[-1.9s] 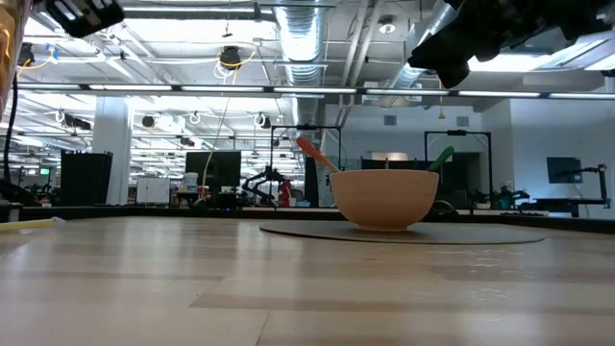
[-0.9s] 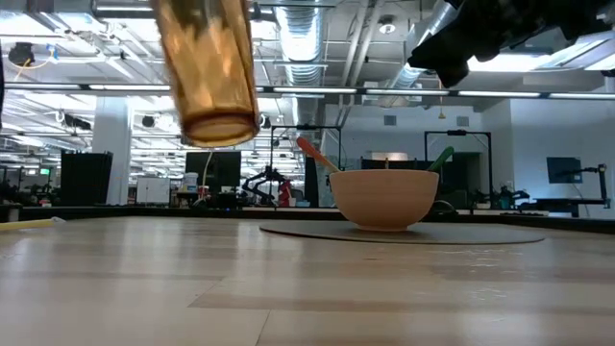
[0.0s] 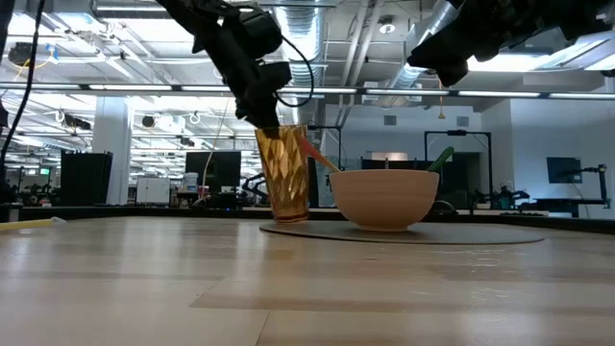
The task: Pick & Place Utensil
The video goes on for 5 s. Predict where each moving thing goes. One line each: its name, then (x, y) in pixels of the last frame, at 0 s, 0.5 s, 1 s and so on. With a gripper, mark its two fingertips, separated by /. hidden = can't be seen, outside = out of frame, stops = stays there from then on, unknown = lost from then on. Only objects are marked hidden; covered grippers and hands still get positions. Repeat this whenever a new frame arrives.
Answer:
amber textured cup: (284, 173) (298, 168) (301, 170) (302, 173) (309, 175) stops
robot's left gripper: (281, 141)/(282, 141) (293, 135)/(294, 135) (293, 140)/(294, 140) (293, 146)/(294, 145) (297, 121)/(302, 118) (249, 65)/(251, 58) (96, 139)/(97, 130) (16, 216)/(18, 214) (40, 219)/(44, 217) (51, 219)/(55, 216) (44, 235)/(46, 234)

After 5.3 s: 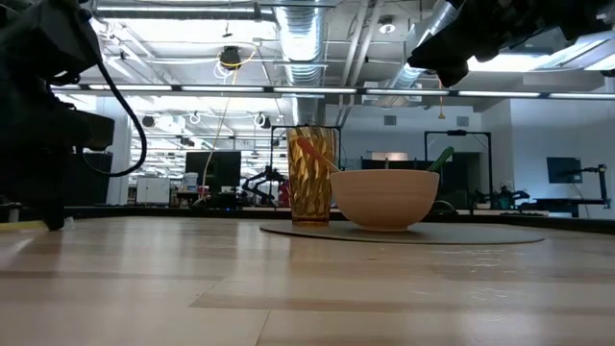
yellow straw: (32, 225) (133, 146) (234, 68) (287, 64) (302, 109) (294, 143) stops
robot's left gripper: (58, 228)/(58, 228) (201, 95)/(201, 95) outside outside (300, 30)/(303, 29) (289, 0)/outside outside outside (150, 33)/(150, 32) (161, 70)/(160, 70) (161, 79)/(161, 79)
robot's right gripper: (414, 56)/(410, 62) (414, 56)/(410, 61) (414, 56)/(410, 61) (414, 56)/(410, 61) (411, 48)/(406, 53) outside/(433, 6) (495, 4)/(488, 11) (513, 17)/(506, 23) (505, 51)/(499, 56) (501, 70)/(493, 75) (492, 81)/(486, 85)

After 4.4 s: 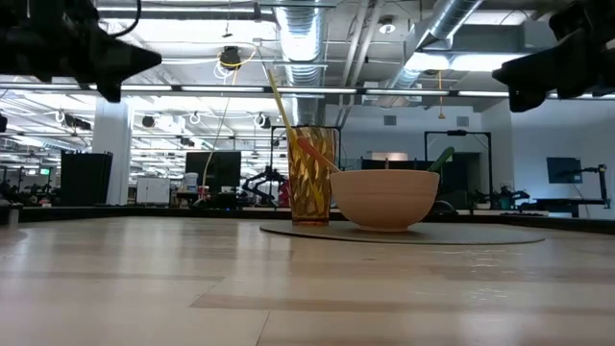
robot's left gripper: (160, 59)/(160, 59) (161, 79)/(161, 79) stops
robot's right gripper: (501, 68)/(494, 73) (492, 81)/(486, 85) stops

